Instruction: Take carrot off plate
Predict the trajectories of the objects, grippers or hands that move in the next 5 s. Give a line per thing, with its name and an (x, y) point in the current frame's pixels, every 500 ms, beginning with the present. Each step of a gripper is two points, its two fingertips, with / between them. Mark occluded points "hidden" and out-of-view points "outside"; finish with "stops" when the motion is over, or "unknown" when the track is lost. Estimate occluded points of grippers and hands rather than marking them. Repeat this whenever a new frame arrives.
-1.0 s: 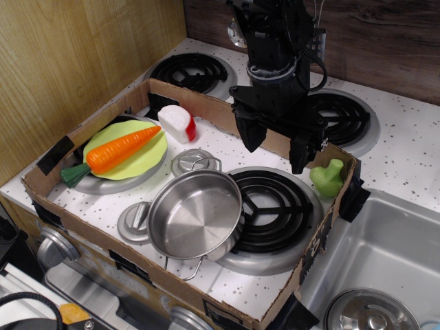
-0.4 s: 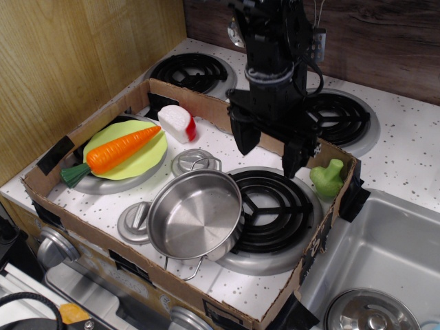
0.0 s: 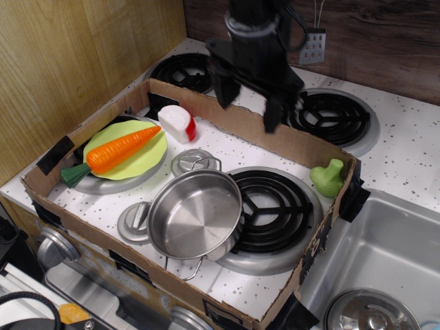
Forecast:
orange toy carrot: (112, 153) (112, 153) (112, 153) (111, 153) (107, 150) (107, 148) (104, 134) (153, 97) (225, 110) (264, 167) (276, 223)
black robot gripper: (225, 107)/(269, 132) (159, 102)/(202, 129) (108, 107)/(148, 132) (94, 125)/(133, 146) (91, 141)/(126, 160) (96, 145)/(122, 162) (95, 131)/(119, 148) (143, 97)/(171, 113) (210, 109)/(246, 122) (244, 164)/(285, 174) (256, 214)/(300, 225)

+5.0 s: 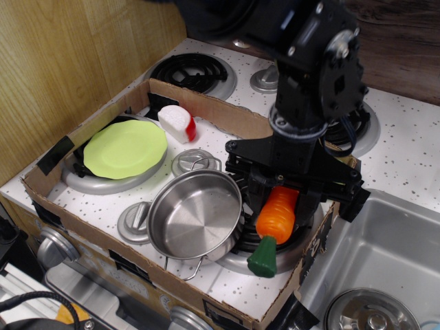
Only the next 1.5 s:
orange toy carrot: (276, 223) (268, 242) (270, 254) (269, 264)
black robot gripper: (256, 214)/(300, 225) (251, 230)/(292, 240) (256, 240)/(294, 250) (246, 242)/(302, 255)

